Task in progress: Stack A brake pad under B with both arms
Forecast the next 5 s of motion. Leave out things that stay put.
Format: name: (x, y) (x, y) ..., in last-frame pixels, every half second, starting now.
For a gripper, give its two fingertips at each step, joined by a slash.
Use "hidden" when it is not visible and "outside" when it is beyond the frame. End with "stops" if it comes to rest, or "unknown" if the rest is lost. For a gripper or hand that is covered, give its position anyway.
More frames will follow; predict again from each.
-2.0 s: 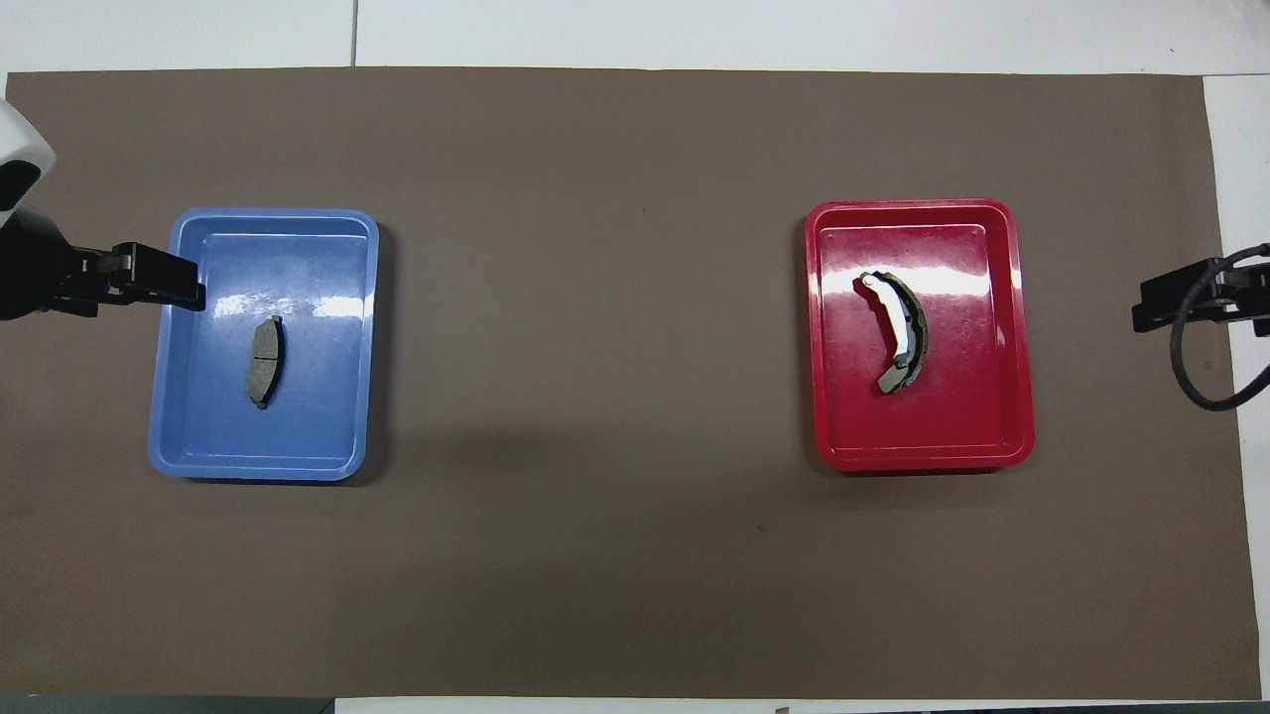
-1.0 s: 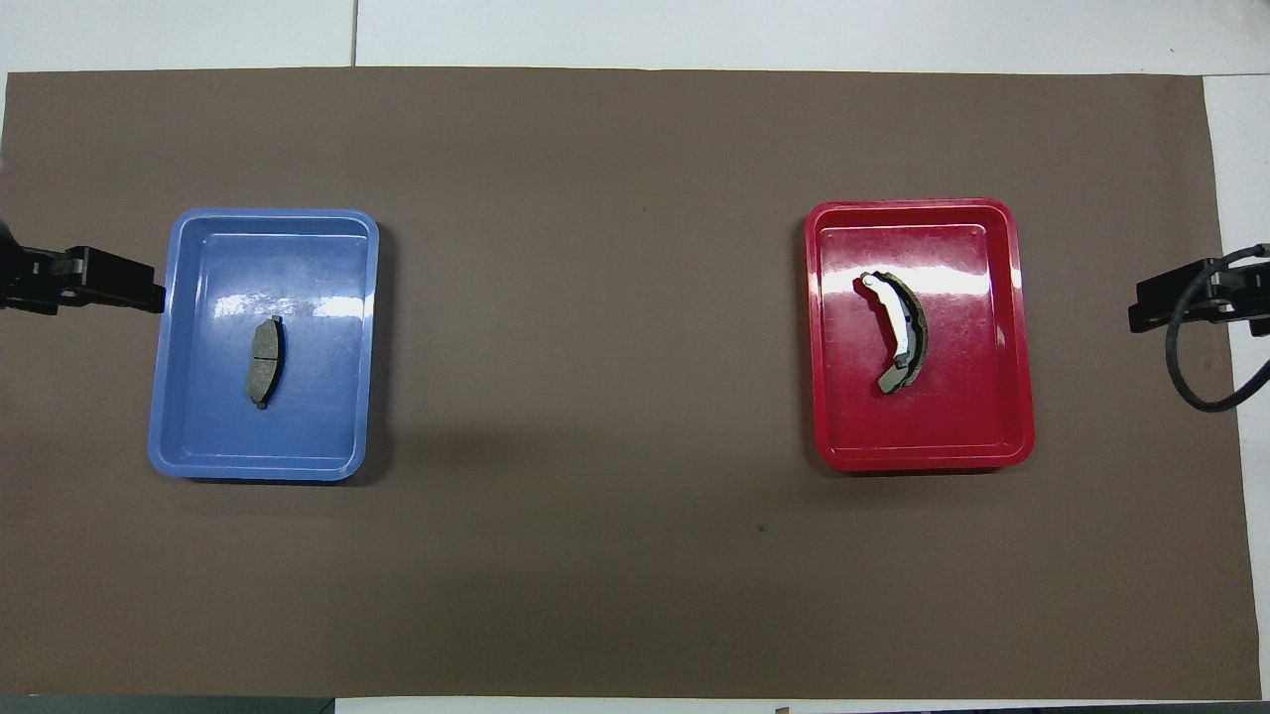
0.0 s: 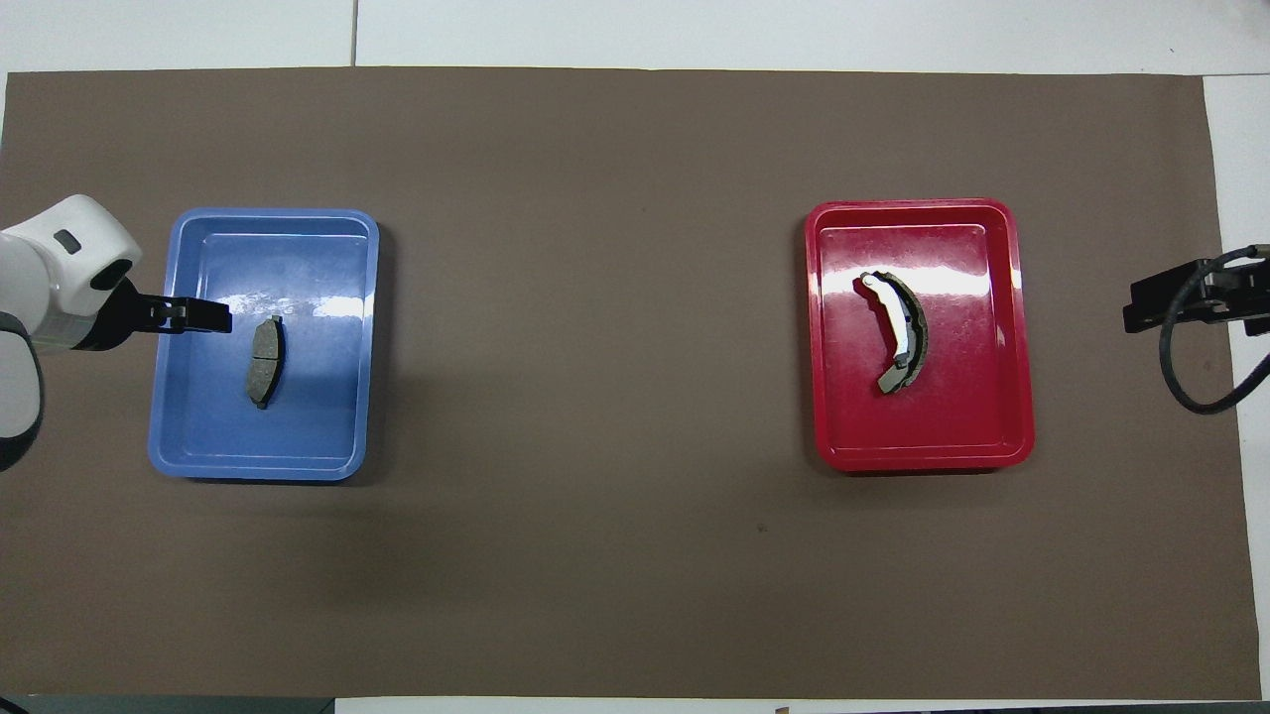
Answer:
dark gray brake pad: (264, 361) (264, 361) (264, 361) (264, 361) (267, 360) (256, 321) (325, 285) (476, 334) (546, 363) hidden hidden
robot's left gripper: (218, 320)/(141, 320) (259, 340)/(189, 339) (287, 355)/(221, 354) (293, 364)/(236, 362) (284, 363)/(255, 361) (253, 319)/(220, 317) (343, 278)/(304, 280) (484, 325)/(444, 328) (573, 362)/(538, 367) (631, 383)/(599, 388) (652, 379)/(623, 383)

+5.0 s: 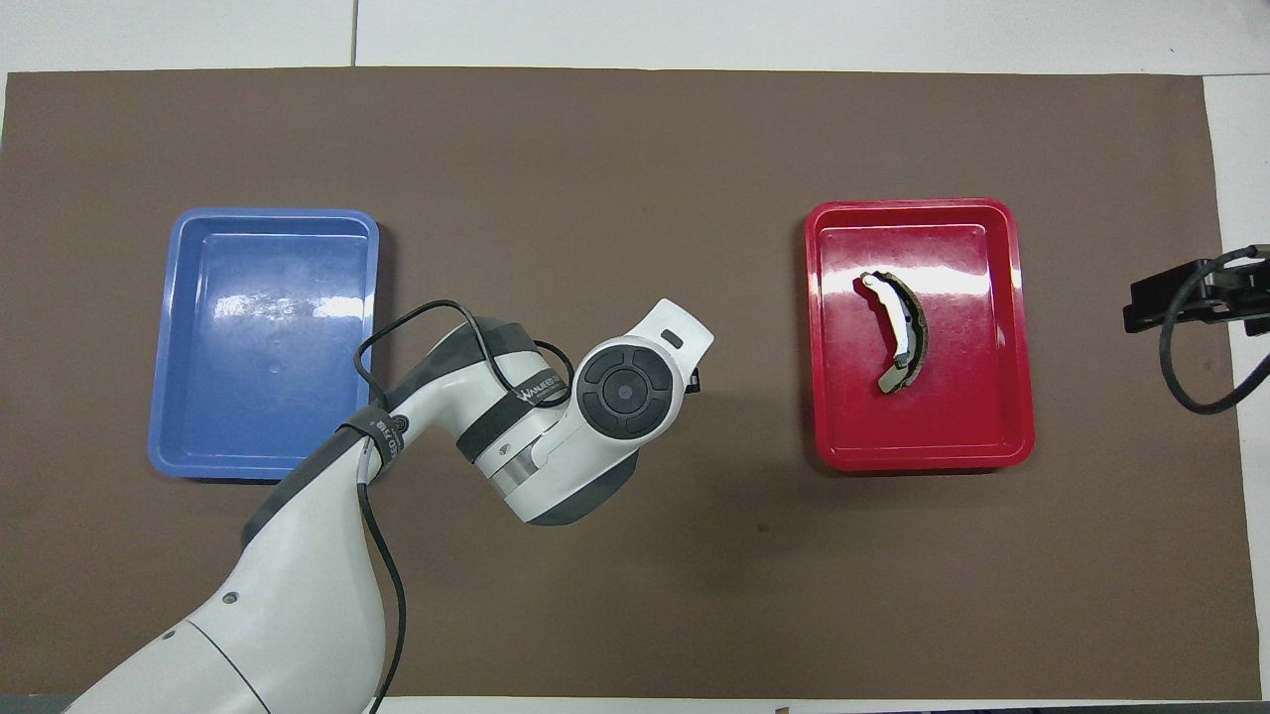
robot's left gripper: (651, 380)/(622, 383) (665, 386)/(636, 389) (666, 386)/(638, 389) (669, 382)/(634, 386) (679, 342)/(616, 348) (627, 302)/(544, 309) (400, 250)/(302, 254) (206, 244)/(96, 252) (198, 249)/(88, 256) stops
robot's right gripper: (1249, 322)/(1135, 320) (1249, 322)/(1135, 320) (1248, 324)/(1134, 321) (1247, 323)/(1134, 321) (1225, 309)/(1116, 306) (1078, 284)/(989, 287) (980, 296)/(906, 306) (949, 317)/(885, 327) (932, 325)/(877, 334) (924, 332)/(880, 339) (916, 337)/(887, 342)

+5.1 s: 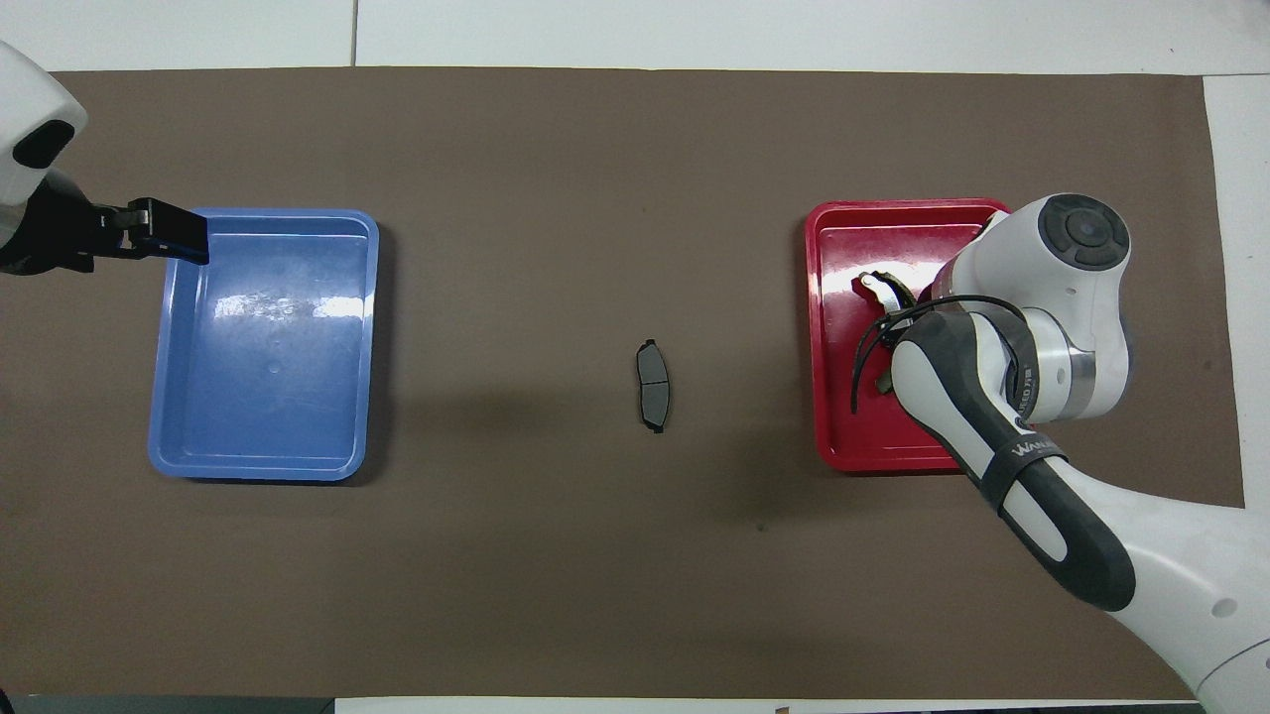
curved brake shoe: (897, 331) (879, 314) (762, 306) (676, 328) (652, 352) (647, 367) (647, 373) stops
robot's left gripper: (193, 249)/(83, 257) (193, 249)/(83, 258) (193, 251)/(83, 259) (199, 252)/(89, 259) (203, 253)/(94, 260) (225, 256)/(116, 260) stops
robot's right gripper: (916, 337)/(887, 342) (909, 323)/(879, 328) (775, 308)/(743, 313) (696, 334)/(666, 340) (683, 354)/(653, 361) (673, 374)/(643, 379) (675, 378)/(645, 383) (676, 380)/(646, 385) (682, 387)/(622, 395) (688, 373)/(618, 381) (760, 325)/(685, 325)

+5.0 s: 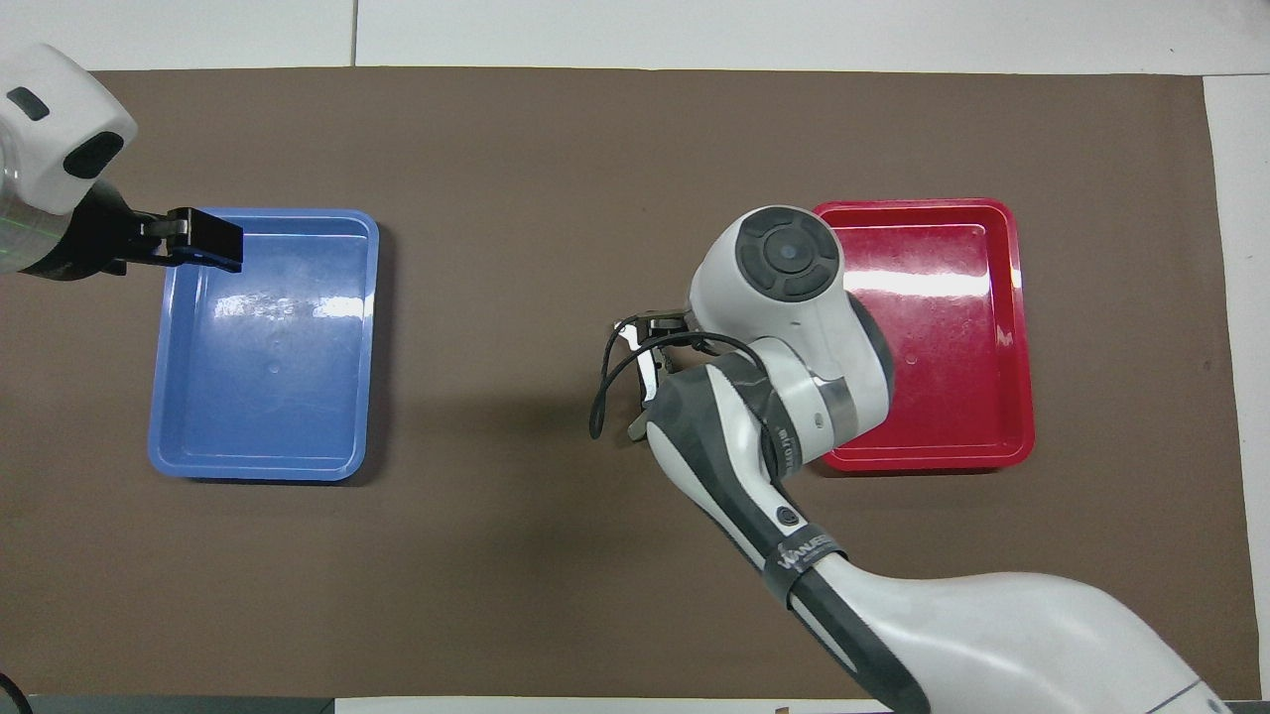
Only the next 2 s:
robot's right gripper: (748, 330)/(674, 331) (913, 312)/(829, 307) (1142, 337)/(1044, 333) (1193, 330)/(1087, 325) (1224, 324)/(1117, 316)

